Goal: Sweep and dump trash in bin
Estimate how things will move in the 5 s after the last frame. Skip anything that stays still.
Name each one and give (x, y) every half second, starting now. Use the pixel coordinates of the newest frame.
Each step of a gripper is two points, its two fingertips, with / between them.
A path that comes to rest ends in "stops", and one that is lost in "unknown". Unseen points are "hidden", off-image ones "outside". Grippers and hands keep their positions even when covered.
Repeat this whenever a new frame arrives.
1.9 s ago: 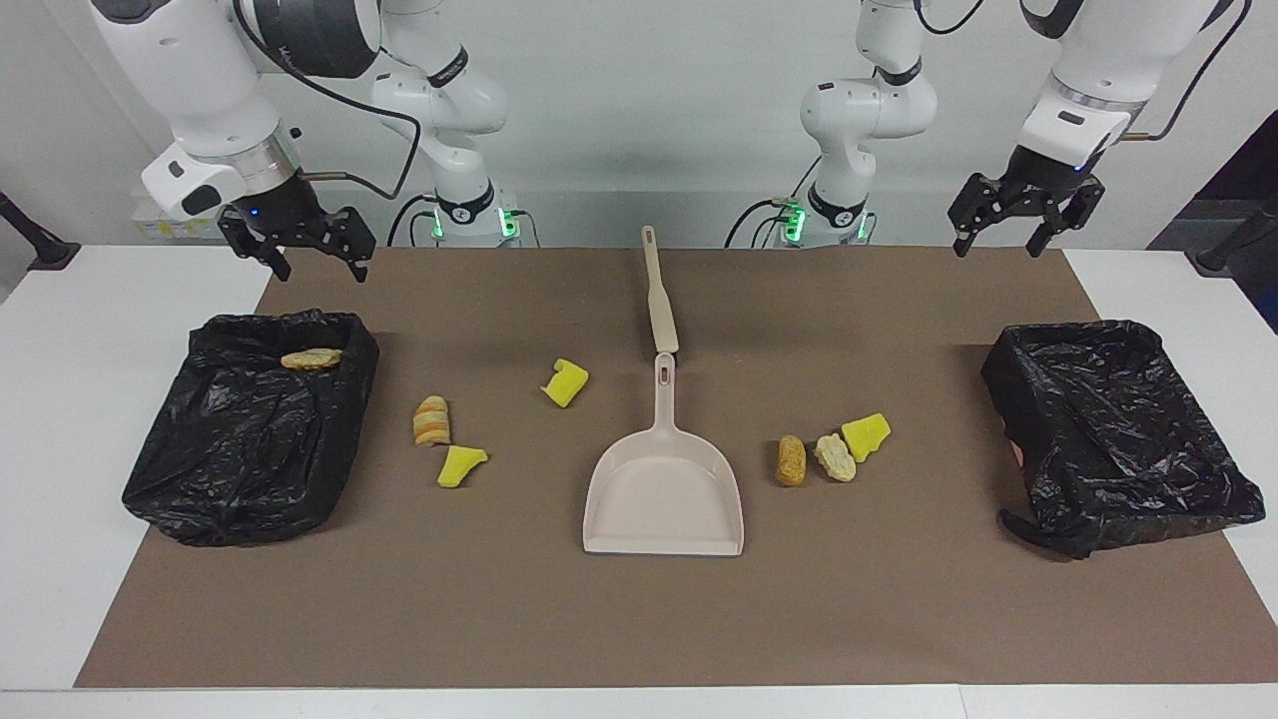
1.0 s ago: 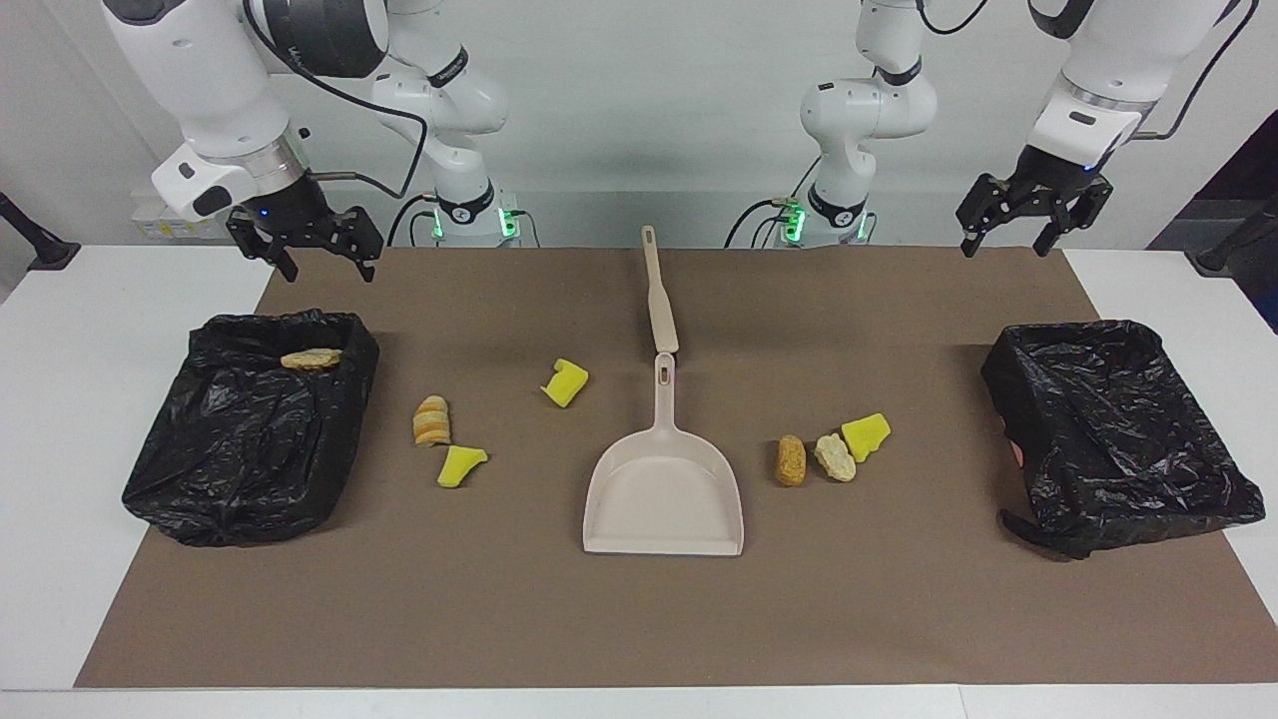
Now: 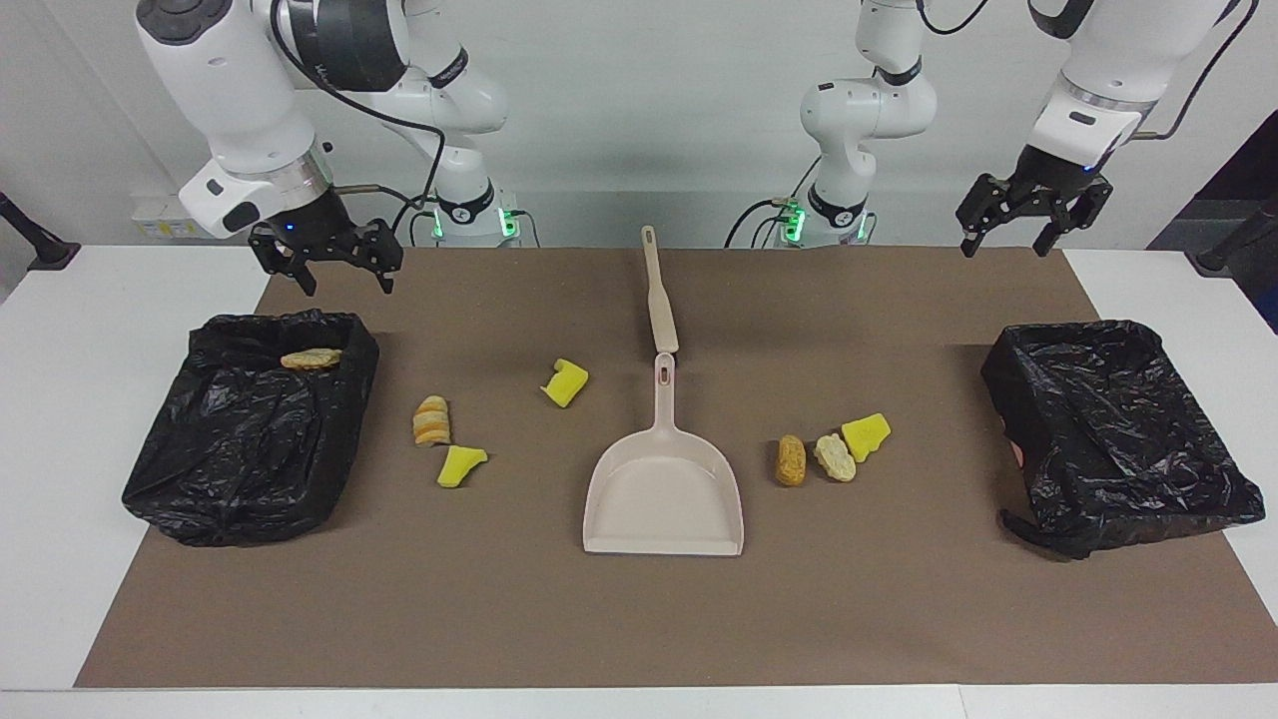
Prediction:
robot's right gripper: (315, 291)/(387, 289) (325, 298)/(397, 296) (325, 298)/(397, 296) (326, 299)/(397, 296) (326, 299)/(397, 296) (326, 299)/(398, 296) (327, 299)/(398, 296) (327, 299)/(399, 296) (344, 299)/(416, 294) (377, 305)/(447, 297) (478, 337)/(543, 328)

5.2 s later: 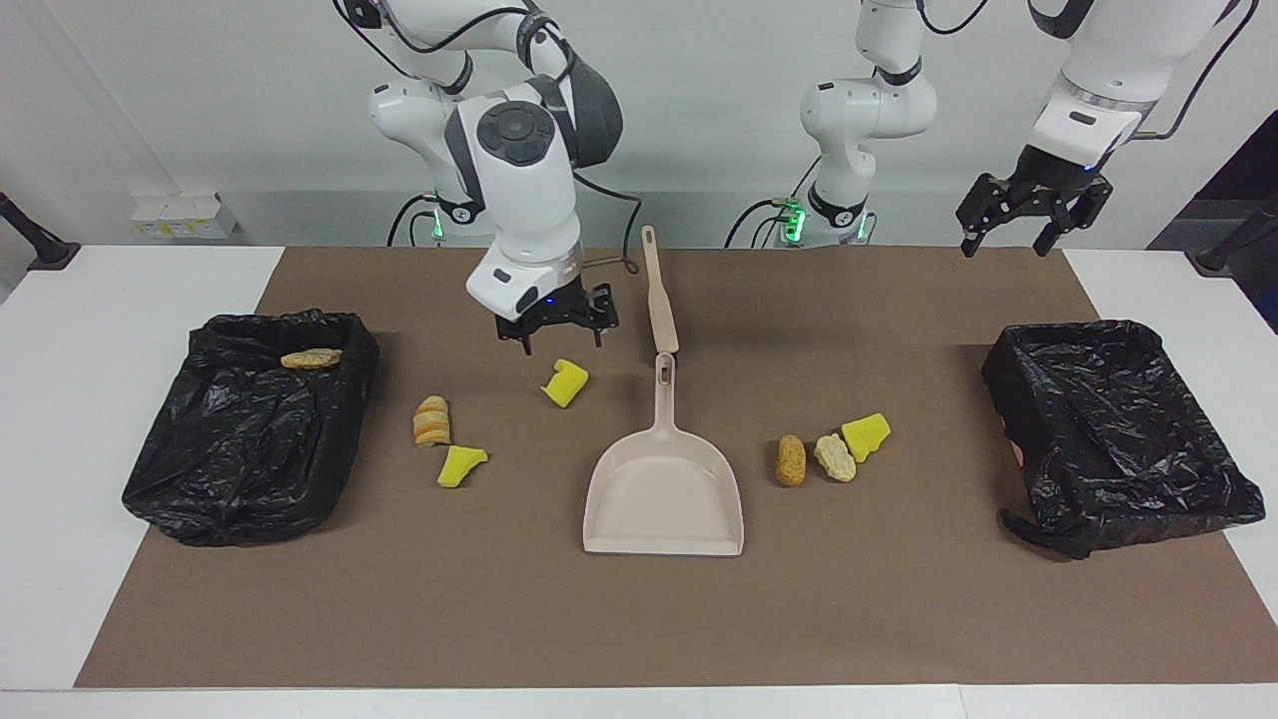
beige dustpan: (663, 481) (663, 481) (663, 481) (663, 481) (665, 482) (676, 487) (628, 476) (595, 451) (570, 438) (566, 427) (567, 418)
robot's left gripper: (972, 252)/(1039, 250) (972, 252)/(1039, 250) (972, 252)/(1039, 250) (963, 251)/(1031, 251) (950, 242)/(1016, 242) (905, 231)/(970, 231) (804, 236)/(863, 237) (683, 262)/(735, 262) (634, 271)/(682, 271) (630, 269)/(676, 268) (646, 275)/(662, 275)
robot's right gripper: (530, 350)/(593, 343) (621, 384)/(680, 382) (649, 396)/(703, 395) (647, 399)/(685, 399) (653, 403)/(673, 402) (642, 403)/(660, 398) (567, 398)/(585, 388) (514, 392)/(529, 377) (481, 399)/(492, 382) (480, 393)/(488, 376) (478, 390)/(486, 373)

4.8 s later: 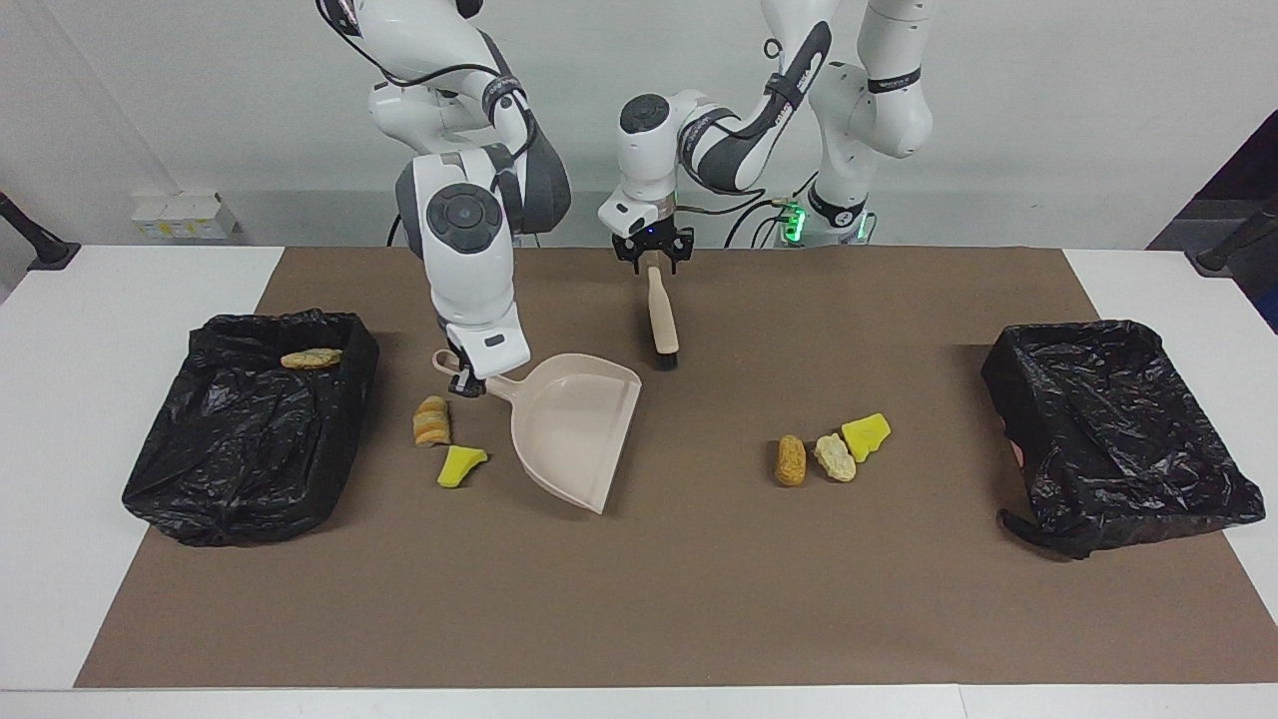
beige dustpan: (565, 421) (570, 415) (590, 408) (619, 407) (637, 409) (647, 413) (660, 415) (663, 419) (662, 421) (649, 427) (603, 428)
beige hand brush: (659, 304) (668, 305) (734, 311) (853, 333) (910, 360) (902, 405) (859, 424) (783, 417) (731, 393) (736, 363) (743, 318)
golden brown bread roll: (791, 461) (791, 461) (791, 461) (791, 461) (791, 461) (791, 461) (782, 461) (725, 467) (688, 458) (669, 463) (633, 466)
pale bread piece: (835, 457) (835, 457) (835, 457) (835, 457) (835, 457) (835, 457) (817, 459) (737, 442) (686, 429) (655, 432) (610, 434)
yellow sponge piece: (865, 435) (865, 435) (865, 435) (865, 435) (865, 435) (870, 429) (842, 440) (752, 422) (694, 413) (659, 415) (614, 415)
robot's left gripper: (636, 272)/(670, 272) (652, 277)/(665, 277) (701, 269)/(715, 267) (825, 293)/(840, 290) (893, 320)/(907, 317) (881, 374)/(896, 373) (845, 385)/(859, 385) (775, 378)/(789, 380) (709, 352)/(723, 354) (718, 327)/(732, 328) (734, 270)/(749, 269)
robot's right gripper: (478, 391)/(487, 373) (480, 387)/(487, 370) (509, 383)/(514, 365) (543, 394)/(545, 377) (564, 400)/(564, 384) (571, 403)/(571, 387) (587, 406)/(587, 390) (588, 408)/(590, 392) (588, 410)/(589, 394) (576, 416)/(579, 400) (534, 426)/(535, 409)

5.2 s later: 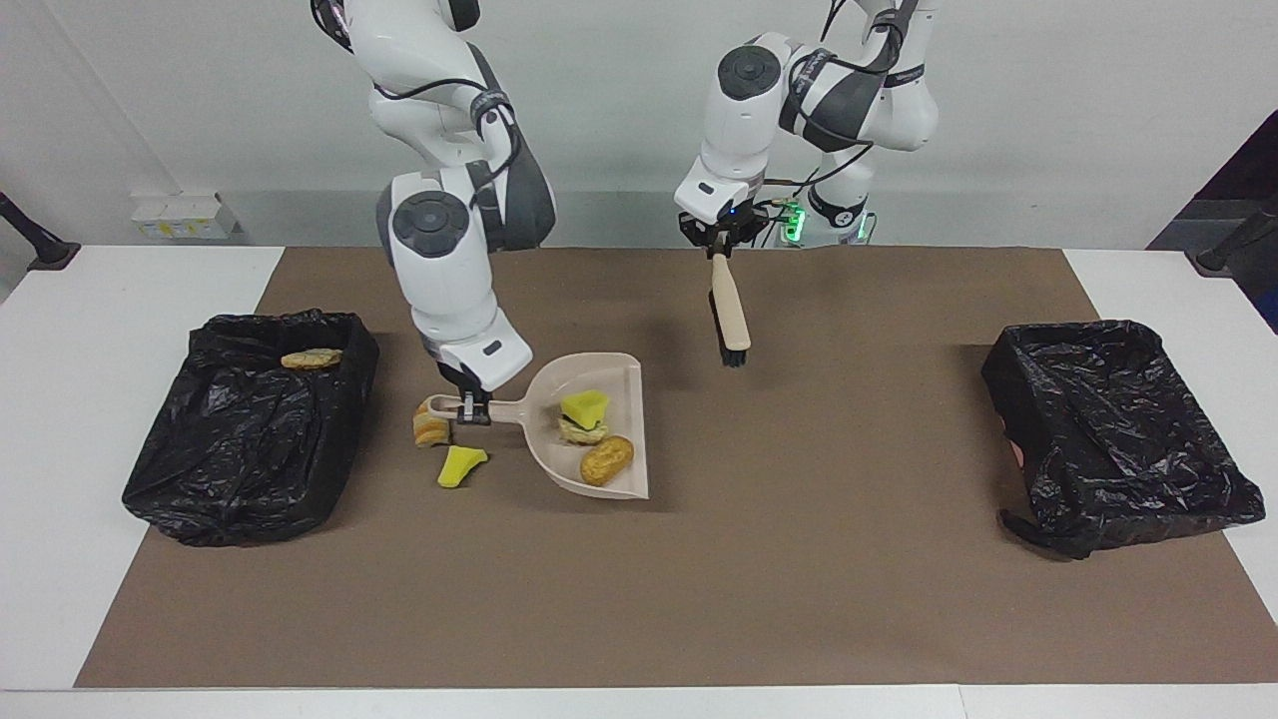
beige dustpan: (575, 423) (465, 409) (319, 394) (200, 397) (182, 397) (149, 369) (200, 364) (292, 369) (390, 371) (496, 385) (605, 427)
golden brown bread roll: (607, 461) (495, 449) (336, 436) (218, 439) (265, 461) (286, 465) stops
pale bread piece: (581, 429) (472, 415) (323, 398) (209, 401) (276, 427) (295, 429) (296, 429) hidden (296, 429) stops
yellow sponge piece: (585, 409) (476, 393) (332, 377) (225, 383) (277, 405) (251, 421) (250, 421) hidden (250, 421) stops
robot's left gripper: (710, 257)/(725, 256) (700, 274)/(713, 273) (701, 280)/(714, 279) (703, 283)/(721, 282) (697, 290)/(746, 285) (756, 295)/(809, 289) (845, 299)/(900, 295) (903, 282)/(961, 281) (940, 260)/(999, 259) (952, 204)/(1018, 206) (962, 220)/(1029, 221)
robot's right gripper: (483, 423)/(485, 405) (362, 407)/(368, 388) (203, 375)/(214, 356) (64, 348)/(81, 330) (69, 337)/(86, 320) (28, 305)/(43, 286) (76, 312)/(88, 294) (161, 313)/(178, 297) (306, 288)/(326, 276) (443, 299)/(464, 291) (587, 338)/(606, 336)

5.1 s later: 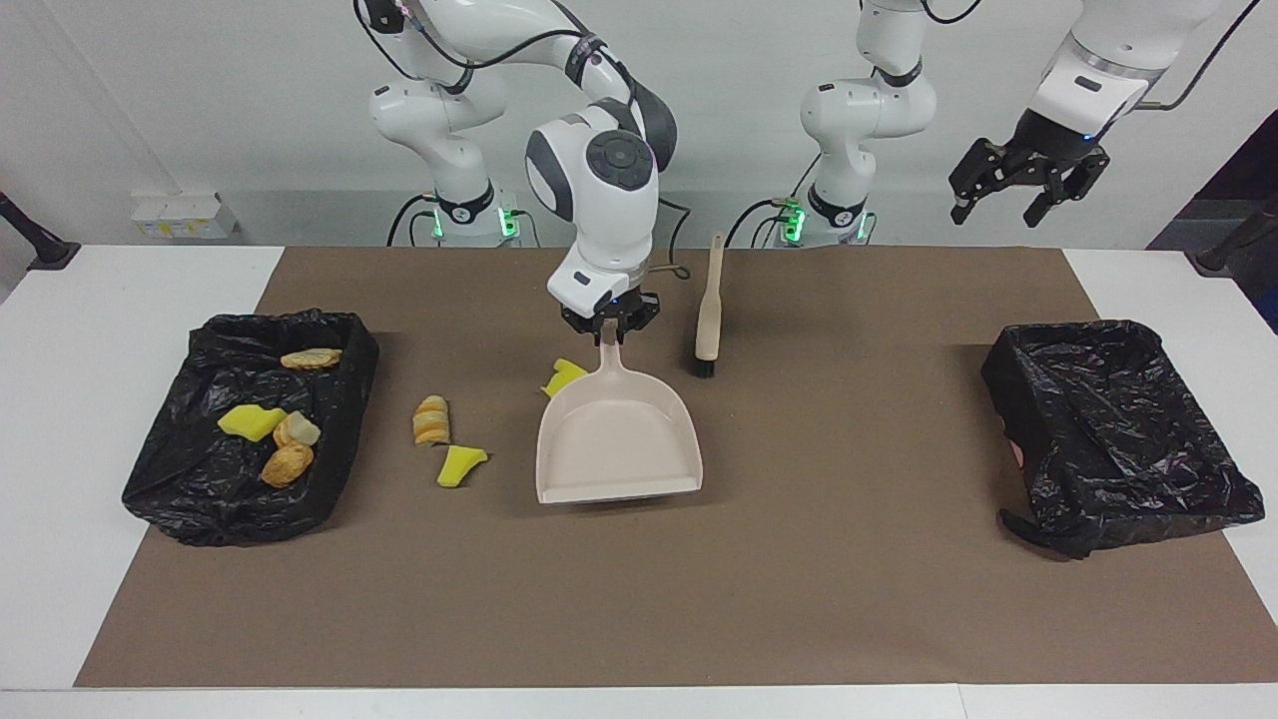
beige dustpan: (617, 431) (673, 464) (675, 465) (675, 465) (675, 465) (675, 465) (675, 465) (675, 465) (677, 465) stops
robot's left gripper: (962, 219)/(1030, 221) (962, 219)/(1030, 222) (965, 220)/(1034, 223) (971, 232)/(1041, 235) (903, 311)/(970, 310) (913, 302)/(984, 301) (811, 343)/(877, 342) (672, 382)/(730, 379) (655, 380)/(709, 379) (651, 383)/(700, 382) (672, 389)/(690, 389)
robot's right gripper: (598, 343)/(618, 341) (662, 383)/(681, 383) (616, 381)/(677, 382) (477, 374)/(546, 361) (303, 350)/(380, 335) (289, 299)/(362, 299) (290, 273)/(363, 274) stops

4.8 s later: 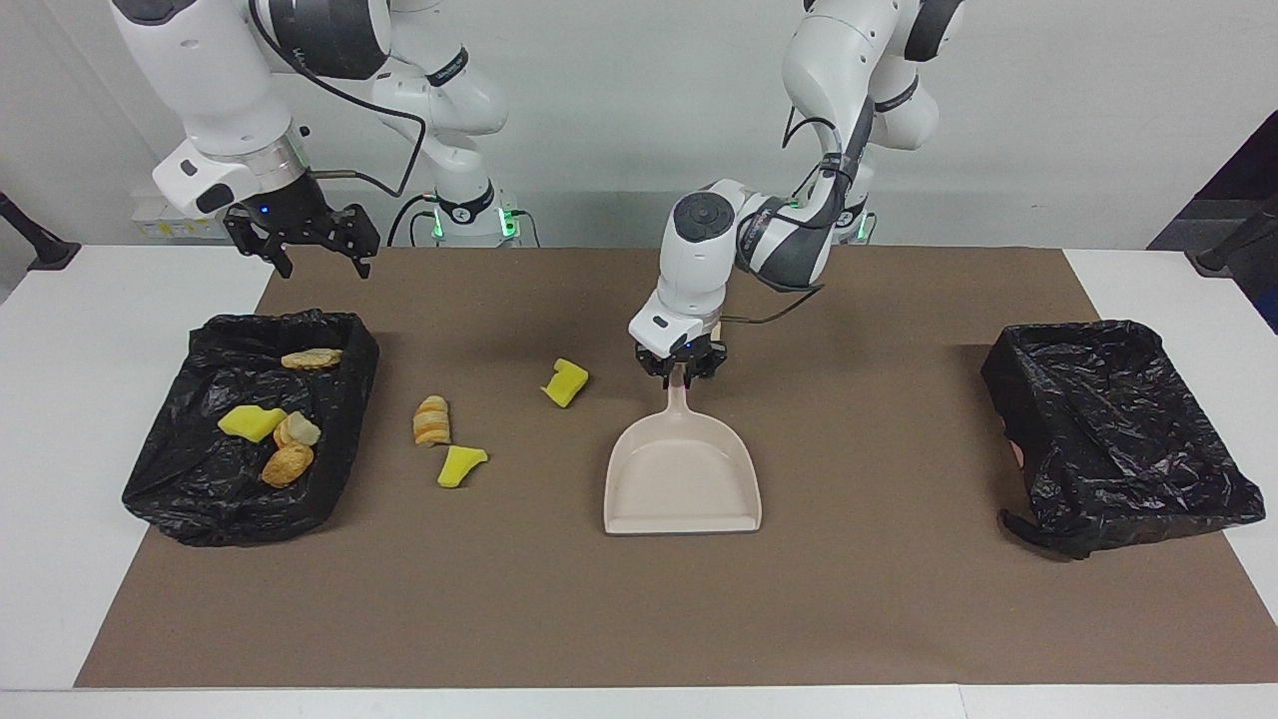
beige dustpan: (681, 465) (705, 473) (793, 456) (859, 434) (877, 433) (873, 437) (873, 439) (864, 443) (851, 440) stops
robot's left gripper: (666, 387)/(686, 386) (705, 391)/(724, 393) (839, 364)/(859, 373) (957, 364)/(972, 380) (957, 382)/(969, 398) (951, 386)/(963, 402) (951, 387)/(963, 402) (938, 387)/(952, 402) (924, 384)/(936, 399) stops
robot's right gripper: (290, 273)/(363, 274) (329, 273)/(399, 270) (438, 252)/(502, 253) (563, 253)/(621, 258) (660, 262)/(711, 271) (679, 264)/(726, 274) (685, 260)/(724, 267) (691, 263)/(723, 267) (696, 265)/(723, 268) (694, 272)/(720, 276) (705, 273)/(719, 275)

